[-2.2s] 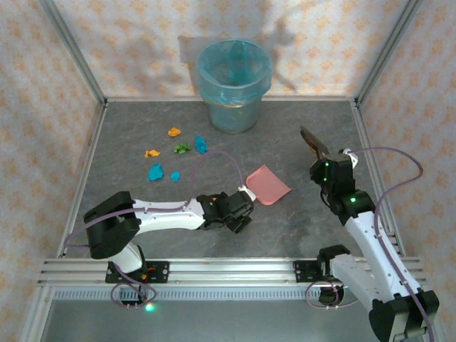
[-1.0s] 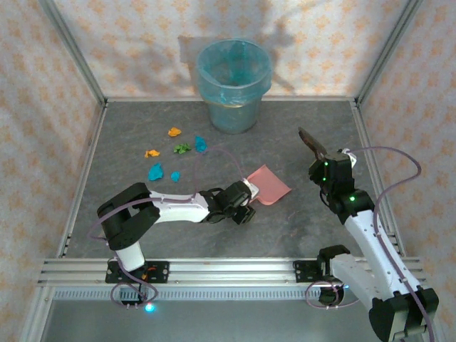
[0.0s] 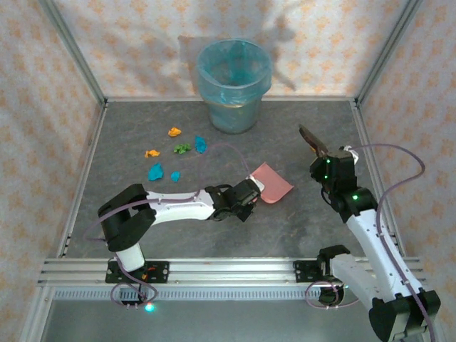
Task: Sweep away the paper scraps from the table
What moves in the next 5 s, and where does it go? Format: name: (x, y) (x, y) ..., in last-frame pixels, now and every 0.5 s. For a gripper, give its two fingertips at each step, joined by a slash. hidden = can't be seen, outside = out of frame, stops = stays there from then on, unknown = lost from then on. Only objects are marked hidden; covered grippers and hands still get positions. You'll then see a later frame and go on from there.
pink dustpan: (269, 184) (270, 188) (282, 186) (280, 185) (276, 184) (275, 183) (275, 183) (276, 184) stops
brown hand brush: (314, 142) (318, 134) (314, 137) (304, 145) (287, 161) (305, 159) (339, 144) (325, 147) (301, 153) (302, 153) (306, 161)
orange paper scrap: (316, 148) (316, 148) (315, 149) (308, 156) (282, 168) stops
small orange paper scrap: hidden hidden (336, 165) (336, 165) hidden hidden (335, 165) (327, 167) (306, 174) (301, 175) (301, 175)
robot's left gripper: (246, 201)/(250, 205) (245, 204)/(249, 208) (260, 201)/(264, 205) (256, 201)/(260, 204) (253, 200)/(257, 203) (253, 201)/(257, 204) (253, 201)/(257, 204) (254, 203)/(258, 206) stops
robot's right gripper: (319, 163)/(324, 167) (324, 149)/(330, 154) (322, 144)/(328, 148) (314, 151)/(320, 155) (303, 173)/(309, 177) (320, 170)/(326, 175) (347, 156)/(353, 161) (332, 155)/(337, 160) (314, 163)/(318, 169) (313, 162)/(317, 168) (318, 168)/(322, 173)

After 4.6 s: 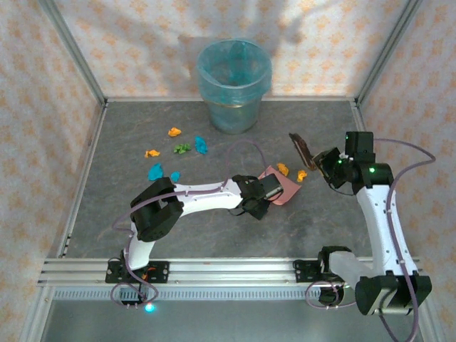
pink dustpan: (278, 186) (278, 186) (278, 186) (278, 186) (278, 186) (275, 182) (272, 181) (268, 180) (266, 177) (262, 169) (258, 149)
brown hand brush: (304, 152) (302, 162) (288, 160) (291, 145) (284, 145) (279, 153) (286, 153) (292, 153) (306, 156) (316, 152) (307, 145)
orange paper scrap: (282, 169) (281, 169) (278, 170) (279, 167) (279, 167) (275, 167) (268, 168) (262, 170) (256, 169) (252, 163) (248, 144)
small orange paper scrap: (301, 175) (297, 176) (279, 177) (279, 177) (279, 177) (271, 170) (267, 171) (262, 173) (258, 172) (255, 167) (253, 148)
robot's left gripper: (255, 205)/(259, 208) (255, 205)/(259, 208) (255, 205)/(259, 208) (255, 204)/(259, 207) (255, 204)/(259, 208) (253, 202)/(257, 205) (252, 201)/(256, 204) (250, 201)/(254, 203) (245, 199)/(249, 202) (242, 192)/(246, 195) (234, 184)/(239, 187)
robot's right gripper: (317, 162)/(320, 168) (315, 169)/(319, 175) (307, 171)/(311, 177) (308, 154)/(312, 159) (302, 152)/(305, 157) (299, 161)/(302, 166) (298, 179)/(301, 184) (306, 180)/(309, 185) (321, 177)/(325, 182) (325, 178)/(328, 183) (319, 166)/(322, 170)

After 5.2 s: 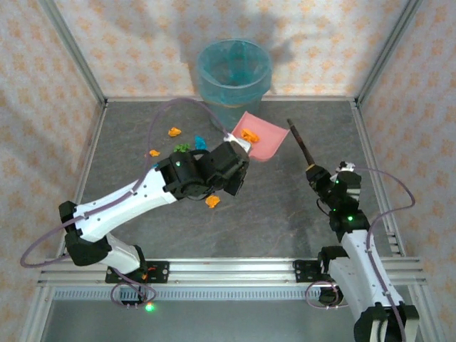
pink dustpan: (258, 138) (253, 100) (243, 81) (244, 61) (244, 54) (244, 48) (245, 46) (263, 46) (234, 85) (191, 152) (186, 187)
brown hand brush: (300, 144) (289, 143) (288, 143) (285, 143) (284, 144) (283, 145) (282, 145) (284, 144) (284, 141) (275, 138) (260, 141)
orange paper scrap: (247, 133) (249, 101) (235, 84) (238, 66) hidden hidden hidden hidden hidden hidden hidden
small orange paper scrap: (253, 138) hidden (234, 88) (237, 72) hidden hidden hidden hidden hidden hidden hidden
robot's left gripper: (234, 170)/(239, 173) (238, 129)/(244, 131) (233, 110)/(239, 110) (241, 89)/(245, 86) (244, 63)/(245, 58) (246, 64)/(246, 58) (248, 65)/(248, 59) (259, 74)/(261, 69) (225, 116)/(229, 115) (171, 188)/(176, 189) (165, 216)/(170, 217)
robot's right gripper: (311, 168)/(314, 172) (301, 169)/(305, 172) (299, 167)/(303, 170) (298, 167)/(302, 170) (297, 168)/(301, 171) (296, 169)/(300, 172) (296, 169)/(300, 172) (297, 168)/(301, 171) (298, 167)/(302, 170) (293, 162)/(296, 164) (286, 168)/(289, 171)

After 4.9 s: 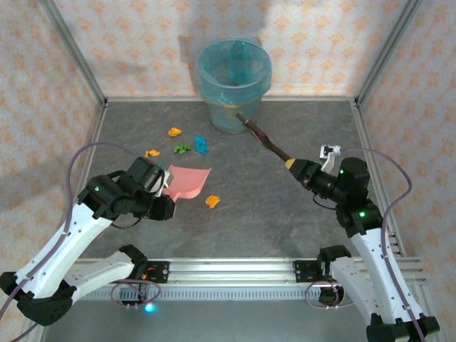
pink dustpan: (185, 183) (191, 204) (197, 224) (202, 223) (202, 218) (200, 216) (199, 215) (195, 211) (191, 206) (188, 203) (188, 201)
brown hand brush: (263, 138) (249, 152) (234, 165) (231, 168) (227, 171) (222, 176) (216, 183) (216, 169) (210, 144) (206, 140) (209, 148)
blue paper scrap: (201, 145) (201, 145) (201, 145) (201, 145) (201, 145) (201, 145) (201, 145) (201, 145) (201, 145) (201, 150) (202, 158)
robot's left gripper: (166, 210)/(171, 211) (166, 237)/(171, 238) (173, 245)/(178, 248) (181, 246)/(185, 248) (182, 247)/(187, 248) (184, 247)/(189, 249) (184, 246)/(189, 247) (182, 244)/(187, 245) (181, 239)/(186, 239) (180, 238)/(185, 238) (178, 235)/(183, 236)
robot's right gripper: (288, 163)/(291, 166) (264, 177)/(268, 180) (258, 179)/(262, 183) (256, 175)/(260, 179) (251, 178)/(255, 182) (246, 183)/(250, 187) (242, 192)/(245, 196) (247, 188)/(250, 192) (231, 156)/(236, 159) (217, 138)/(222, 140) (219, 150)/(224, 152)

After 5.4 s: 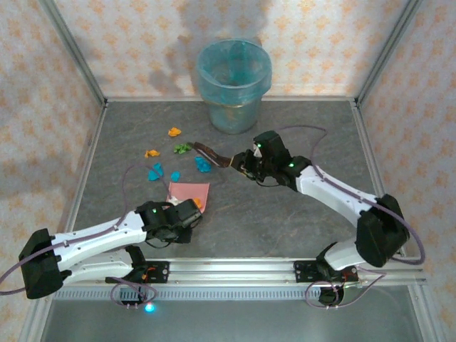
pink dustpan: (187, 199) (191, 197) (195, 196) (196, 191) (197, 189) (199, 190) (207, 190) (214, 187) (216, 175) (217, 158) (234, 118)
brown hand brush: (211, 155) (208, 152) (204, 149) (206, 155) (207, 164) (221, 150) (231, 144) (226, 155) (244, 152) (280, 139) (284, 140)
round orange paper scrap: (197, 204) hidden hidden hidden hidden hidden hidden hidden hidden (225, 165) (239, 130)
blue paper scrap: (202, 165) (202, 165) (202, 165) (202, 168) (196, 173) (201, 175) (213, 176) (218, 175) (216, 168) (213, 157) (219, 128)
robot's left gripper: (180, 233)/(185, 234) (179, 236)/(184, 237) (184, 228)/(189, 229) (186, 221)/(191, 222) (186, 219)/(191, 220) (190, 218)/(194, 219) (199, 219)/(204, 220) (203, 215)/(208, 216) (205, 208)/(210, 209) (204, 195)/(209, 196) (219, 157)/(225, 158)
robot's right gripper: (232, 164)/(237, 168) (242, 148)/(247, 152) (229, 152)/(234, 155) (230, 160)/(234, 163) (235, 173)/(239, 176) (249, 160)/(253, 163) (255, 162)/(260, 164) (250, 170)/(254, 173) (257, 169)/(261, 172) (295, 159)/(300, 162) (292, 165)/(297, 169)

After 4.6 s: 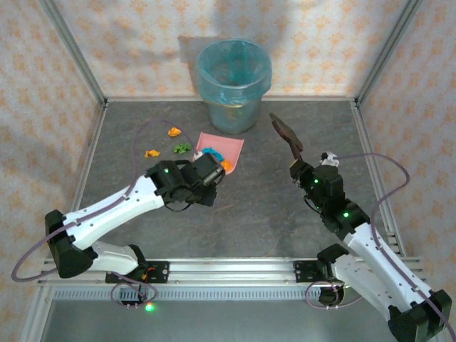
pink dustpan: (217, 155) (240, 113) (249, 90) (249, 63) (245, 48) (245, 42) (246, 45) (244, 46) (231, 50) (205, 107) (179, 164)
brown hand brush: (287, 137) (281, 140) (277, 140) (277, 139) (277, 139) (277, 139) (277, 139) (278, 139) (281, 141) (283, 141) (286, 142)
round orange paper scrap: (225, 165) (245, 123) (250, 99) (251, 70) hidden hidden hidden hidden hidden hidden hidden
blue paper scrap: (212, 155) hidden hidden (244, 68) hidden hidden hidden hidden hidden hidden hidden
robot's left gripper: (204, 191)/(209, 193) (224, 152)/(230, 153) (245, 127)/(250, 126) (254, 97)/(258, 94) (255, 79)/(257, 74) (259, 61)/(259, 56) (260, 60)/(260, 55) (259, 68)/(259, 62) (253, 75)/(255, 70) (222, 148)/(226, 147) (176, 205)/(181, 205)
robot's right gripper: (296, 162)/(301, 166) (290, 166)/(295, 170) (288, 165)/(292, 168) (288, 164)/(292, 167) (287, 164)/(292, 167) (287, 164)/(292, 167) (287, 164)/(292, 167) (288, 165)/(292, 168) (289, 166)/(294, 170) (290, 166)/(295, 170) (293, 167)/(297, 171)

